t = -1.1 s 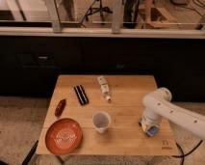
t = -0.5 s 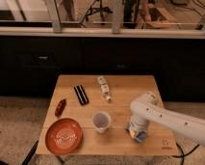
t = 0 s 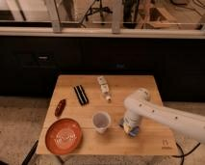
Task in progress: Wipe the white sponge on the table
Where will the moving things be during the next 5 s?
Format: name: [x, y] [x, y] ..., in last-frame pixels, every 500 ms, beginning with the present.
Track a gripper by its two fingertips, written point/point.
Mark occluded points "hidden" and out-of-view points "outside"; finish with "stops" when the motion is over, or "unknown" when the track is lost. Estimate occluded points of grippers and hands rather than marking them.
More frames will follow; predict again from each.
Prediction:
white sponge: [127, 129] [125, 120] [127, 112] [132, 108] [139, 110] [144, 116] [146, 123] [144, 129] [134, 133] [128, 129] [124, 126]
robot's right gripper: [130, 133]/[129, 134] [128, 124]/[127, 124] [128, 115]/[127, 116] [134, 112]/[133, 112] [141, 113]/[140, 114] [148, 120]/[147, 120] [150, 127]/[149, 127] [149, 134]/[148, 134] [137, 138]/[136, 139] [131, 135]/[130, 135] [124, 128]/[123, 129]

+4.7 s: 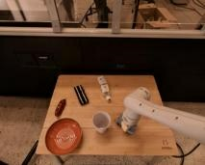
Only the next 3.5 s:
white sponge: [125, 128] [123, 124] [121, 119] [122, 110] [127, 108] [131, 108] [137, 113] [142, 118]
robot's right gripper: [127, 131]/[127, 132] [123, 125]/[122, 126] [123, 123]/[122, 124] [125, 113]/[124, 113] [131, 111]/[130, 112] [135, 112]/[134, 112] [142, 116]/[141, 116] [147, 123]/[146, 123]

